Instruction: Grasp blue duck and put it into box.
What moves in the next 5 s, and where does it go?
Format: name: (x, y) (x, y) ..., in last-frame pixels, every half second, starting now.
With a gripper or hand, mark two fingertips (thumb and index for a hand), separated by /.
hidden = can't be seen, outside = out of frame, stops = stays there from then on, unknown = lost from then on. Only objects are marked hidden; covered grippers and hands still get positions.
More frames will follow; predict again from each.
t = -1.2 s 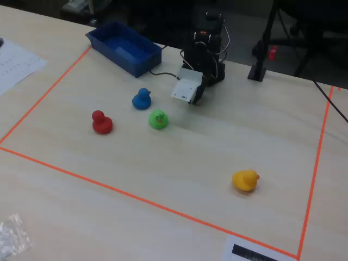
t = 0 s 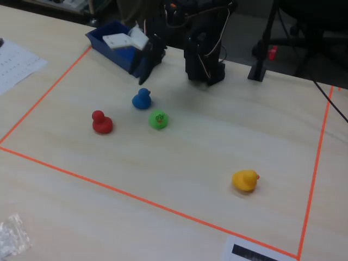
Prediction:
blue duck: (142, 99) (142, 99) (142, 99) (141, 99) (139, 99) (128, 76) (113, 47) (113, 39) (121, 45) (127, 50) (126, 50)
black robot gripper: (140, 85)/(130, 74) (132, 96)/(121, 82) (141, 104)/(128, 90) (146, 107)/(133, 94) (144, 106)/(135, 96) (130, 83)/(123, 74) (114, 54)/(109, 46) (105, 39)/(101, 30) (101, 33)/(97, 22) (107, 35)/(103, 23) (151, 70)/(147, 64)
human hand: outside outside outside outside outside outside outside outside outside (53, 11)/(43, 17) (61, 13)/(53, 20)

